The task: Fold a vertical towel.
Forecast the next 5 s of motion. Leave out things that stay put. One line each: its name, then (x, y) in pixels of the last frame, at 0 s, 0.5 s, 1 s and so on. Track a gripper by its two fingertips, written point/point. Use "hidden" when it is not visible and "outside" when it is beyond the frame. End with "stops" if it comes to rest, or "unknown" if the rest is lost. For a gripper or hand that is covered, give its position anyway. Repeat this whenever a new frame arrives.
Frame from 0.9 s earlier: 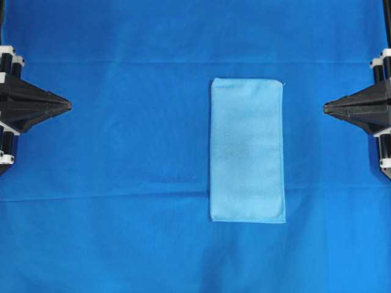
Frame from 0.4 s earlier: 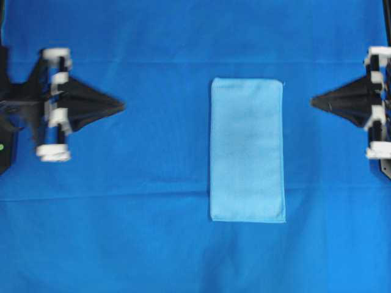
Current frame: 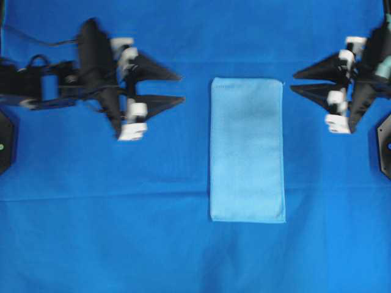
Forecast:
light blue towel: (247, 150) (247, 150) (247, 150) (249, 148) (252, 135) (247, 122) (250, 117) (252, 126) (252, 144) stops
left gripper: (182, 78)/(185, 100) (211, 66)/(220, 94) (217, 70)/(225, 94) (219, 82)/(219, 85) (219, 72)/(219, 75) (218, 55)/(219, 58) (222, 55)/(222, 58) (223, 89)/(223, 93) (223, 143)/(223, 146) (219, 159)/(220, 162) (220, 165)/(220, 170)
right gripper: (293, 76)/(290, 88) (284, 75)/(274, 93) (280, 75)/(271, 91) (273, 83)/(271, 85) (274, 69)/(274, 71) (274, 56)/(273, 58) (278, 50)/(278, 53) (284, 78)/(283, 81) (286, 137)/(285, 140) (279, 154)/(278, 157) (278, 159)/(277, 164)

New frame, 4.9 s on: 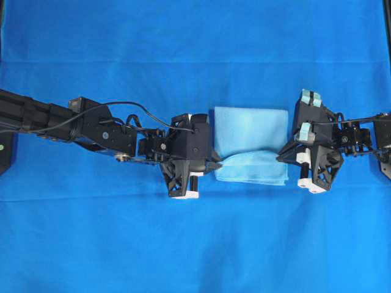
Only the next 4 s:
left gripper: (221, 162)/(222, 165) (216, 176)/(215, 186) (211, 190)/(209, 206) (164, 146)/(162, 163) (96, 121)/(94, 138) (58, 120)/(56, 137) (53, 120)/(51, 136) (54, 118)/(53, 134) (56, 116)/(55, 132)
right gripper: (277, 156)/(276, 159) (278, 169)/(279, 179) (279, 182)/(282, 200) (317, 129)/(319, 149) (344, 104)/(344, 125) (341, 106)/(341, 125) stops

